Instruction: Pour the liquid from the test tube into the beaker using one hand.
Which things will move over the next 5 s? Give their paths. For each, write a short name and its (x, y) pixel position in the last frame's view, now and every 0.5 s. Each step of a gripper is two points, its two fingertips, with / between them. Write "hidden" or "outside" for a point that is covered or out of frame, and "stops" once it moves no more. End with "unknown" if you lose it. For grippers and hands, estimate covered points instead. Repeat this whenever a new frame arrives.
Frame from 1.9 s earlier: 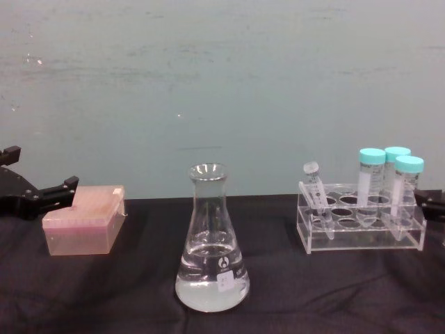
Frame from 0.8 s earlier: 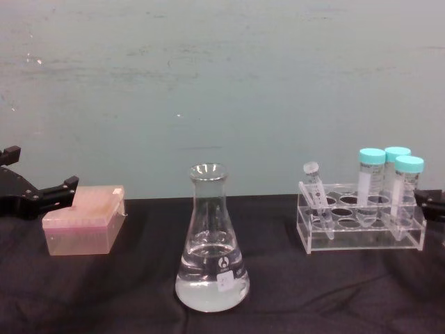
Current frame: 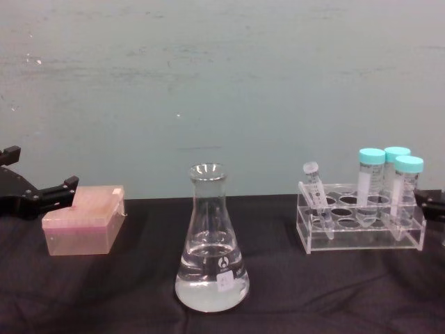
right gripper: (418, 196)/(444, 161) (418, 196)/(444, 161) (418, 196)/(444, 161) (403, 192)/(443, 156) (375, 181)/(420, 145) (335, 177)/(375, 140) (306, 186)/(340, 149) (298, 190)/(332, 155) (295, 192)/(331, 159) (295, 190)/(327, 161) (299, 187)/(324, 164)

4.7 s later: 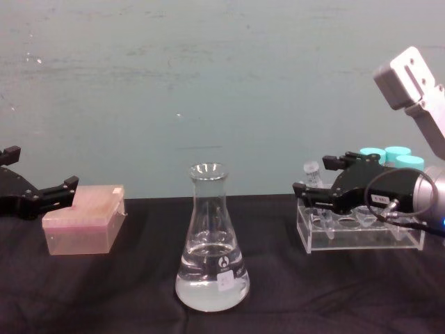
small clear test tube: (320, 200) (320, 200) (320, 200) (320, 199) (320, 191) (316, 167) (308, 128) (288, 124) (265, 129) (257, 128) (252, 128)
right gripper: (296, 189)/(326, 162) (301, 186)/(323, 166) (306, 182)/(320, 169) (308, 179)/(319, 169) (308, 171)/(319, 161) (305, 147)/(317, 136) (298, 107)/(310, 95) (277, 113)/(288, 98) (254, 131)/(262, 112) (245, 135)/(251, 114) (237, 136)/(243, 113)

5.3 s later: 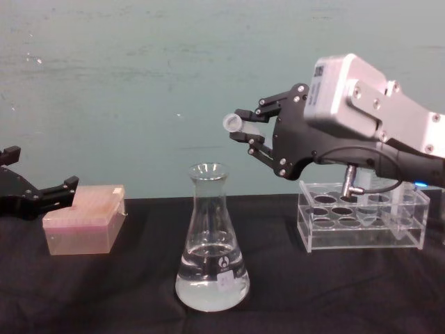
small clear test tube: (248, 129) (244, 130) (243, 131) (241, 134) (239, 134) (238, 133) (237, 132) (236, 131) stops
right gripper: (232, 136)/(237, 113) (227, 139)/(231, 117) (224, 141)/(227, 119) (221, 145)/(223, 123) (220, 146)/(221, 123) (219, 146)/(220, 124) (219, 147)/(218, 125) (217, 148)/(216, 126) (218, 147)/(216, 125) (218, 148)/(215, 127) (218, 151)/(214, 131)

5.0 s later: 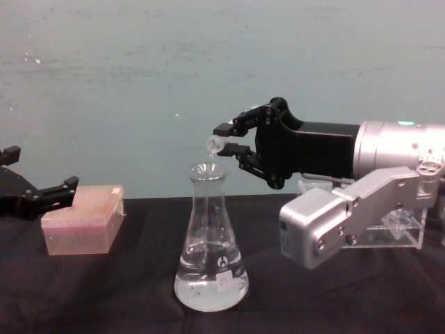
small clear test tube: (234, 129) (233, 129) (243, 110) (273, 97) (310, 116) (324, 135) (328, 152) (323, 164) (320, 176) (319, 185) (321, 193)
right gripper: (218, 151)/(214, 131) (218, 153)/(214, 133) (223, 123)/(224, 102) (257, 87)/(265, 69) (300, 93)/(314, 81) (316, 110)/(330, 102) (322, 126)/(336, 120) (317, 138)/(331, 133) (313, 151)/(326, 145) (310, 158)/(326, 152) (303, 161)/(330, 149)

